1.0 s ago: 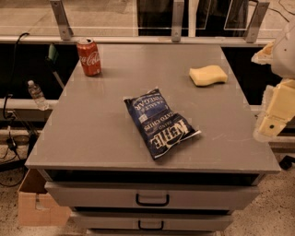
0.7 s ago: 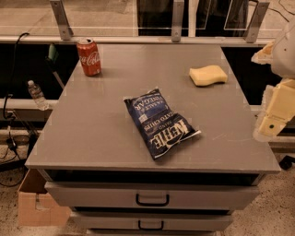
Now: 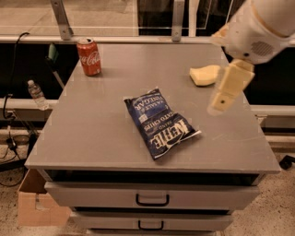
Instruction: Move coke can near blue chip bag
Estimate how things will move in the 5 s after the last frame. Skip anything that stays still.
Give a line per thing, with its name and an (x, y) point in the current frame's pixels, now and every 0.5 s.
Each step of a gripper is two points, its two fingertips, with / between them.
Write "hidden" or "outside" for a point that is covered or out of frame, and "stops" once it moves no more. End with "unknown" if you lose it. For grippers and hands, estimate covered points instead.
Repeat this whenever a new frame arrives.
red coke can: (89, 57) (89, 57) (89, 57) (89, 57) (89, 57) (89, 57) (89, 57) (89, 57) (89, 57) (92, 55) (101, 49)
robot gripper: (213, 112)/(212, 39) (186, 98)/(188, 31) (183, 98)/(187, 31) (156, 93)/(166, 35) (135, 87)/(149, 38) (117, 82)/(134, 39) (100, 76)/(119, 41) (89, 72)/(106, 43) (79, 67)/(94, 45) (80, 60)/(89, 48) (90, 54)/(98, 42)

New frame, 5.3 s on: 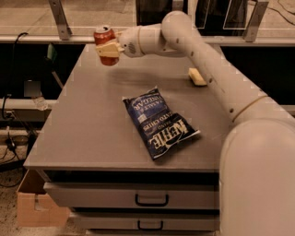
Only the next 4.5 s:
red coke can: (106, 46) (133, 55) (159, 66) (175, 75) (171, 81) (168, 87) (164, 92) stops
blue chip bag: (158, 124) (158, 124) (158, 124) (157, 124) (156, 125) (154, 126) (150, 129) (147, 132) stops
robot gripper: (97, 50)/(104, 38) (123, 60)/(129, 46) (148, 70)/(154, 56) (164, 80)/(170, 65) (161, 87)/(167, 71) (157, 95)/(164, 76) (153, 103)/(161, 80) (166, 112)/(178, 75) (186, 111)/(205, 69) (222, 95)/(254, 49)

